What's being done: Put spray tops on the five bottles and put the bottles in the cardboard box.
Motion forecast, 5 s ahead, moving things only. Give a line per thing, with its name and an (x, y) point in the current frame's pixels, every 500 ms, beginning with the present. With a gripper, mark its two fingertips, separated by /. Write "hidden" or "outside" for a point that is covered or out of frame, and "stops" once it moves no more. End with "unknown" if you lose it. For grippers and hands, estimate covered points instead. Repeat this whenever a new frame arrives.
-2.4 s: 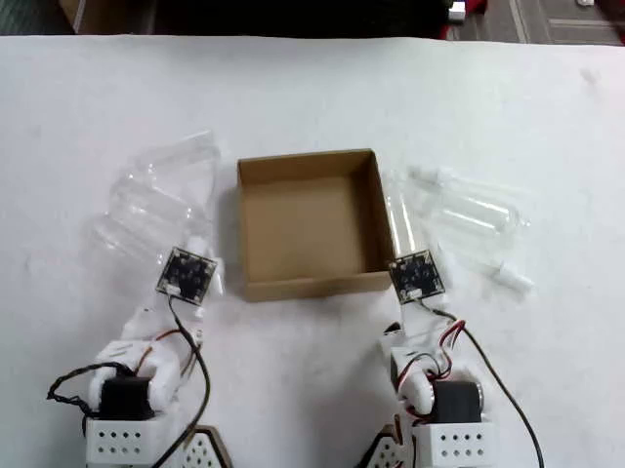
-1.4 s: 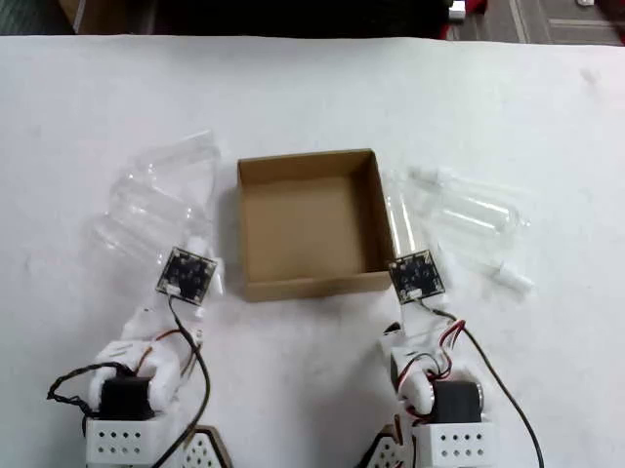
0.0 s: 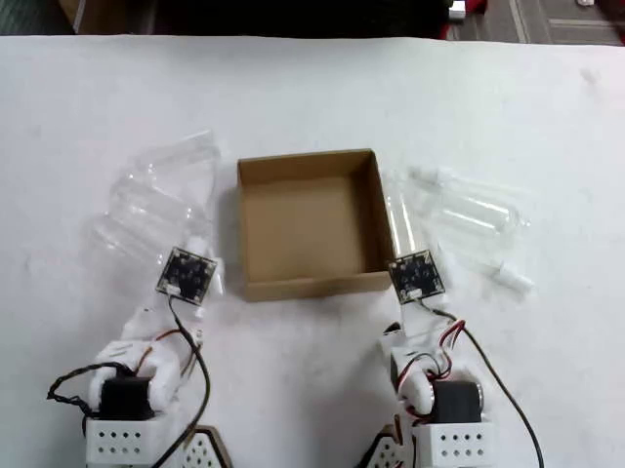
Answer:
left gripper: (164, 320)/(174, 324) (164, 320)/(174, 324) (164, 320)/(174, 324) (157, 316)/(166, 320) (121, 298)/(130, 302) (85, 280)/(93, 284) (70, 277)/(77, 281) (125, 292)/(131, 298) (145, 266)/(150, 278) (152, 229)/(156, 247) (166, 204)/(166, 231)

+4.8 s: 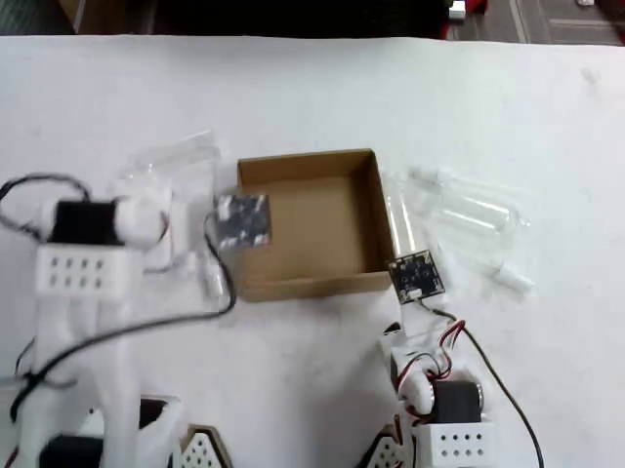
clear plastic bottle: (158, 205) hidden hidden hidden hidden hidden hidden (152, 175) hidden hidden hidden
left gripper: (156, 207)/(159, 228) (180, 199)/(176, 236) (191, 205)/(191, 241) (196, 209)/(195, 241) (199, 212)/(197, 241) (199, 200)/(198, 227) (199, 185)/(199, 209) (215, 148)/(222, 169) (256, 78)/(278, 94) (220, 80)/(249, 95) (184, 83)/(219, 96)

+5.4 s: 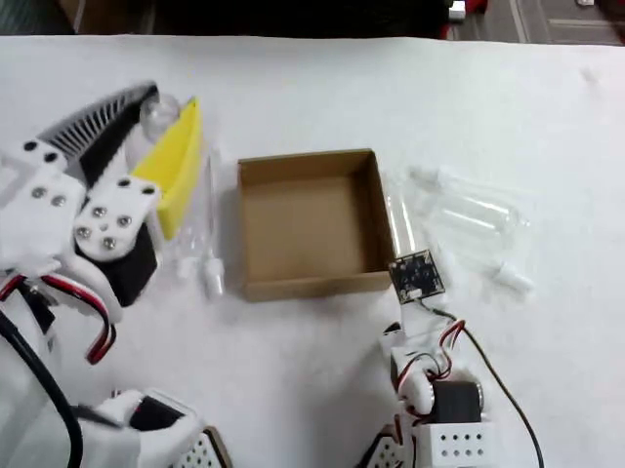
clear plastic bottle: (178, 179) (212, 160) (260, 141) (259, 155) (259, 164) (259, 170) (259, 176) stops
left gripper: (155, 85)/(195, 97) (192, 81)/(228, 92) (238, 92)/(268, 97) (243, 106)/(268, 109) (247, 118)/(269, 120) (251, 128)/(272, 130) (254, 137)/(274, 141) (252, 136)/(275, 139) (246, 126)/(275, 130) (240, 116)/(275, 120) (175, 121)/(205, 120)

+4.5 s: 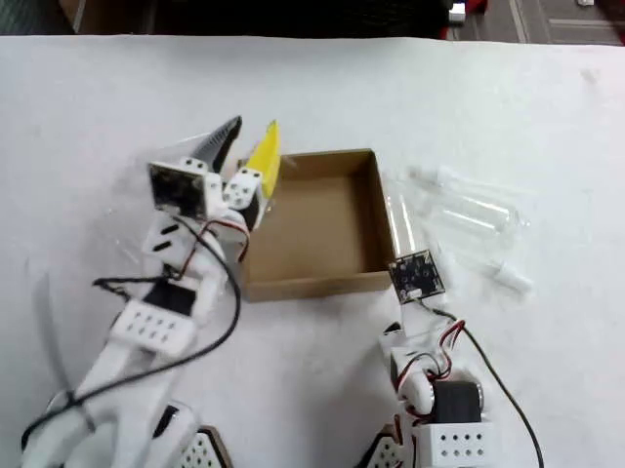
clear plastic bottle: (173, 158) (173, 158) (173, 158) (173, 158) (173, 158) (173, 158) (173, 158) (171, 142) (173, 150) (173, 160) (173, 160)
left gripper: (240, 116)/(275, 120) (175, 121)/(205, 120) (109, 126)/(134, 120) (62, 134)/(83, 123) (87, 155)/(105, 137) (109, 182)/(119, 150) (124, 188)/(131, 156) (135, 181)/(143, 150) (125, 167)/(131, 132) (110, 159)/(118, 122) (114, 173)/(123, 128)

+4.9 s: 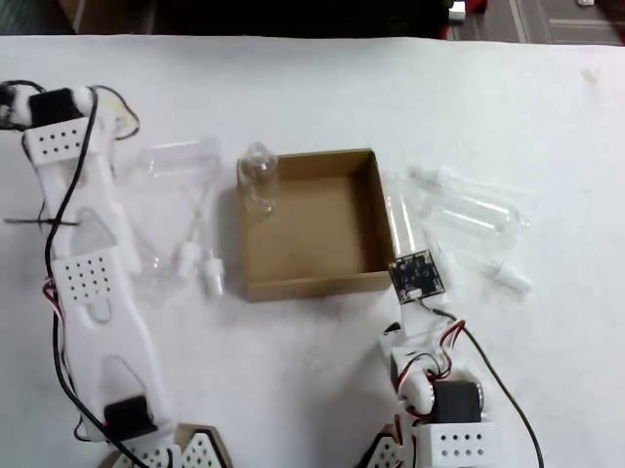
clear plastic bottle: (173, 160) (173, 160) (173, 160) (174, 164) (172, 156) (163, 138) (154, 120) (159, 126) (226, 181) (286, 171) (320, 176)
left gripper: (112, 172)/(121, 127) (123, 176)/(129, 136) (133, 181)/(137, 144) (138, 183)/(140, 151) (130, 173)/(133, 149) (119, 111)/(134, 96) (108, 49)/(134, 43) (126, 20)/(157, 22) (225, 80)/(246, 85) (282, 88)/(302, 94) (335, 114)/(351, 122)

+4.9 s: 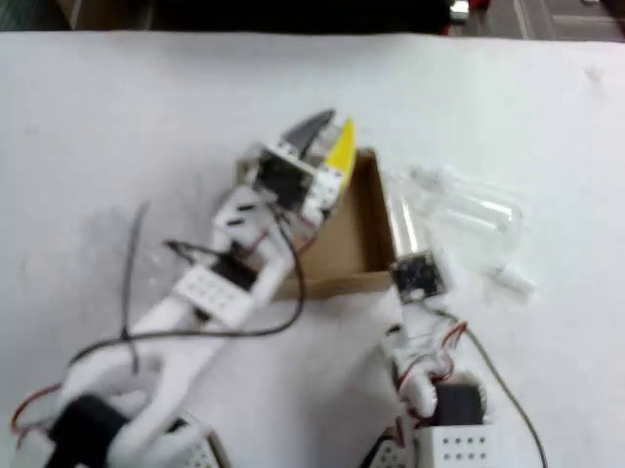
left gripper: (334, 110)/(352, 118) (337, 132)/(350, 138) (322, 126)/(336, 134) (315, 124)/(330, 131) (311, 127)/(329, 134) (311, 120)/(331, 127) (300, 88)/(322, 95) (237, 124)/(259, 127) (163, 177)/(182, 177) (112, 228)/(127, 229) (153, 265)/(156, 293)

